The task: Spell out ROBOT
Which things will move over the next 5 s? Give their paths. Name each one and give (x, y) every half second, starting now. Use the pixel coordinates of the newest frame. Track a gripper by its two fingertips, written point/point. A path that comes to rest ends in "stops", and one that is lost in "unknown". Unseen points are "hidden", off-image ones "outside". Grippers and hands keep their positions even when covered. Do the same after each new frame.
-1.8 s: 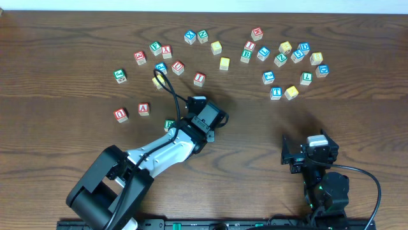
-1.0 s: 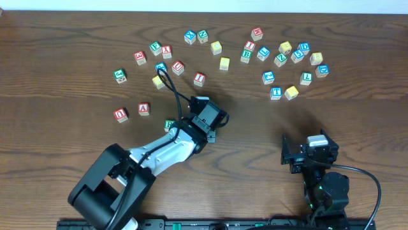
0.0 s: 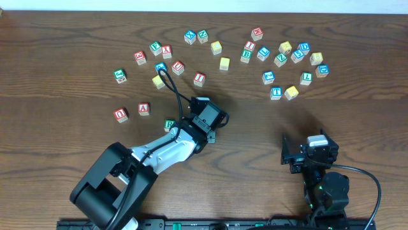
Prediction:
robot's left gripper: (195, 126)/(205, 127) (195, 126)/(205, 127) (196, 125)/(205, 126) (196, 125)/(205, 126) (195, 125)/(205, 125) (195, 124)/(204, 125) (194, 124)/(204, 125) (193, 124)/(205, 125) (193, 123)/(205, 124) (195, 117)/(208, 118) (189, 100)/(204, 103)

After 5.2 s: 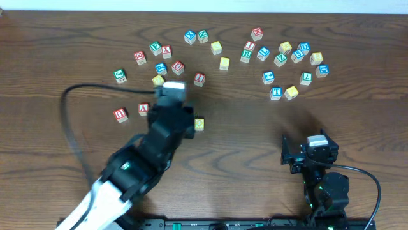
robot's left gripper: (173, 99)/(189, 101) (146, 100)/(166, 101) (133, 103)/(152, 103) (126, 107)/(145, 107) (121, 107)/(152, 107) (119, 106)/(154, 107) (119, 106)/(154, 107) (119, 106)/(154, 107) (114, 107)/(150, 107) (102, 114)/(134, 110) (104, 112)/(137, 109)
robot's right gripper: (285, 135)/(319, 130) (285, 135)/(319, 130) (285, 135)/(319, 130) (280, 136)/(313, 128) (271, 138)/(302, 125) (275, 129)/(308, 114) (249, 120)/(276, 104) (220, 104)/(244, 86) (197, 90)/(228, 79) (184, 94)/(216, 85) (175, 106)/(201, 98)

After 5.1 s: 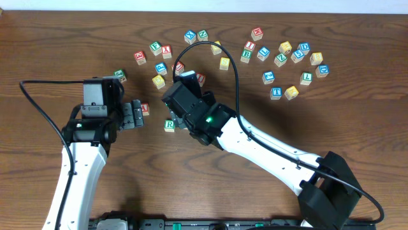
robot's left gripper: (103, 112)/(136, 109) (96, 112)/(128, 108) stops
robot's right gripper: (177, 107)/(202, 99) (186, 111)/(211, 105) (194, 119)/(215, 114) (197, 123)/(217, 118) (193, 122)/(213, 117) (192, 123)/(212, 119) (193, 123)/(211, 120) (195, 126)/(213, 122) (194, 127)/(211, 124) (197, 124)/(214, 122) (196, 122)/(212, 119)

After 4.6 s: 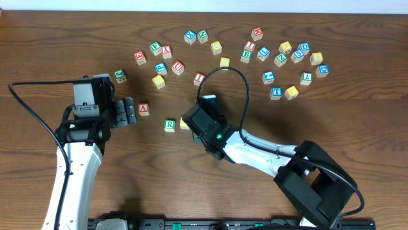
robot's right gripper: (198, 124)/(214, 121) (196, 122)/(212, 119) (199, 123)/(216, 121) (202, 122)/(218, 119) (207, 121)/(223, 119) (210, 121)/(226, 120) (204, 120)/(223, 118) (205, 114)/(223, 111) (201, 69)/(220, 67) (234, 33)/(253, 35) (231, 30)/(250, 30)

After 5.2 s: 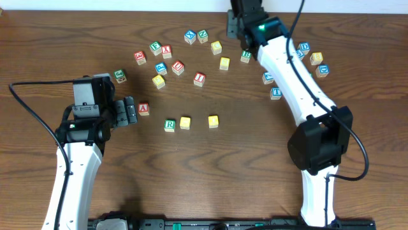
robot's right gripper: (237, 19)/(256, 21) (247, 24)/(265, 26) (236, 47)/(251, 49) (236, 46)/(251, 48) (239, 47)/(255, 51) (241, 49)/(256, 53) (241, 49)/(255, 53) (240, 47)/(253, 51) (240, 46)/(253, 50) (242, 51)/(254, 55) (245, 52)/(257, 56)

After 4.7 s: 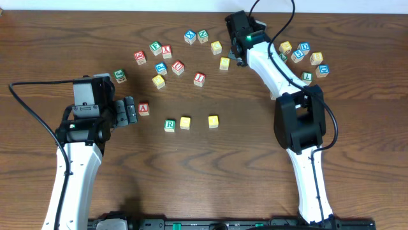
robot's right gripper: (243, 51)/(256, 55) (246, 52)/(256, 56) (244, 51)/(255, 55) (239, 52)/(251, 55) (243, 50)/(253, 53) (243, 50)/(254, 53) (244, 54)/(254, 57) (247, 54)/(251, 56) (243, 55)/(249, 57) (240, 41)/(247, 43) (245, 30)/(254, 32)

